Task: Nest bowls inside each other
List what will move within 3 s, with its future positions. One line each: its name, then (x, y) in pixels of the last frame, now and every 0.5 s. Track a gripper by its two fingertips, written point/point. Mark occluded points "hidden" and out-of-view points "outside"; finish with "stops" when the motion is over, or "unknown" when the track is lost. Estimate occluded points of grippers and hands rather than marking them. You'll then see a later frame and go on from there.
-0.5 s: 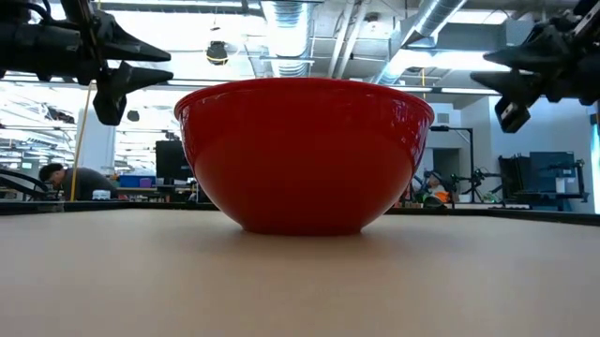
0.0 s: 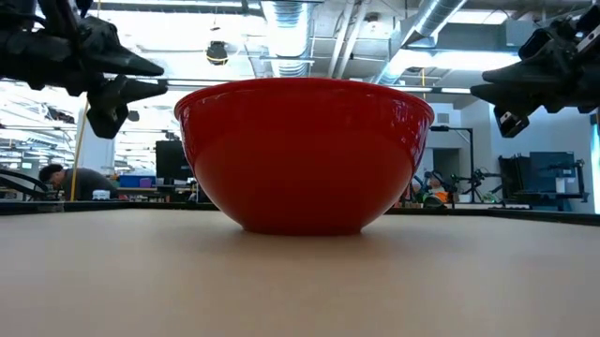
robot's left gripper: (162, 86)/(159, 72) (130, 129)/(129, 128) (114, 167)/(113, 166) (135, 101)/(133, 101) (134, 96)/(133, 95) stops

